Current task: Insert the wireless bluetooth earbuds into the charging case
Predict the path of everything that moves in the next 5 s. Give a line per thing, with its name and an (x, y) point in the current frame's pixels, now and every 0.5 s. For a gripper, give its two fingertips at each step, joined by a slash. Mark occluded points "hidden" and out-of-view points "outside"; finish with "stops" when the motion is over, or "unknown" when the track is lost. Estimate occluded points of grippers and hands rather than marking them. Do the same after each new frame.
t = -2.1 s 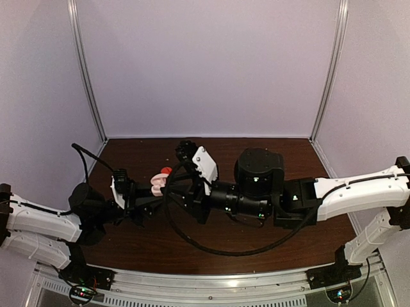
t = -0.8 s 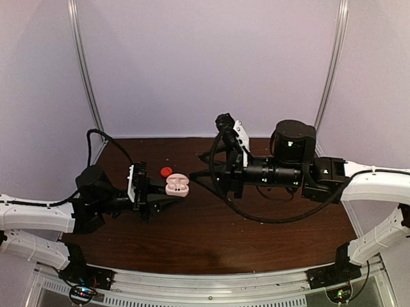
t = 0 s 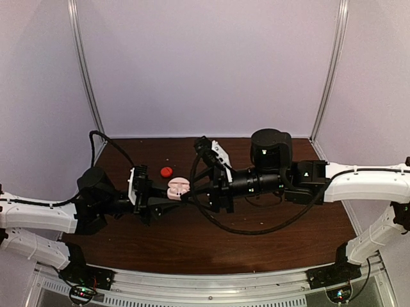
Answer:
pink earbud charging case: (179, 189) (179, 190) (179, 190) (180, 194) (181, 189) (184, 188) (187, 198) (191, 206) (193, 206) stops
robot's left gripper: (185, 194)/(185, 201) (185, 193)/(185, 200) (186, 194)/(185, 200) (186, 196)/(186, 202) (187, 196)/(187, 201) (192, 194)/(191, 198) (192, 205)/(191, 210) (196, 213)/(193, 217) (197, 215)/(195, 219) (199, 215)/(197, 219) (199, 218)/(197, 222)
robot's right gripper: (181, 199)/(184, 188) (181, 198)/(183, 188) (181, 200)/(182, 189) (180, 206)/(184, 193) (186, 215)/(192, 191) (199, 219)/(204, 189) (199, 219)/(204, 186) (197, 218)/(201, 186) (196, 224)/(199, 193) (197, 222)/(199, 194) (197, 220)/(198, 198)

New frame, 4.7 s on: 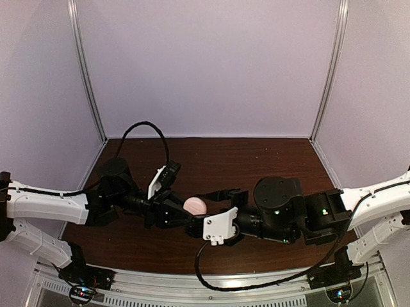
pink earbud charging case: (195, 207) (196, 208) (198, 208) (197, 208) (196, 207) (196, 204) (193, 195) (183, 178) (188, 176) (192, 175) (195, 173)
robot's left gripper: (199, 216)/(196, 220) (199, 216)/(197, 221) (202, 215)/(200, 220) (203, 214)/(200, 220) (202, 212)/(199, 218) (201, 211)/(199, 216) (197, 199)/(196, 203) (183, 183)/(186, 184) (190, 181)/(193, 181) (188, 180)/(195, 179) (174, 171)/(190, 170)
robot's right gripper: (197, 222)/(198, 196) (198, 218)/(199, 200) (197, 219)/(199, 195) (198, 217)/(199, 197) (199, 216)/(200, 201) (201, 216)/(202, 198) (213, 206)/(223, 172) (222, 203)/(240, 167) (224, 205)/(242, 170) (223, 204)/(242, 169) (228, 195)/(250, 162)

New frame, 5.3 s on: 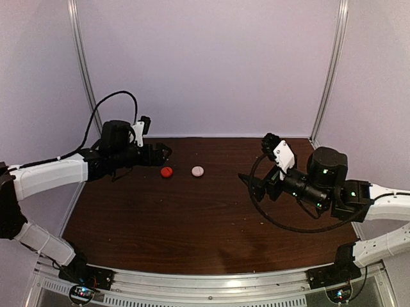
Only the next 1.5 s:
robot's left gripper: (150, 150)/(170, 152) (119, 173)/(141, 173) (117, 194)/(138, 191) (119, 198)/(141, 195)
robot's right gripper: (240, 174)/(263, 150) (251, 167)/(272, 157) (250, 191)/(269, 187) (253, 192)/(272, 190)

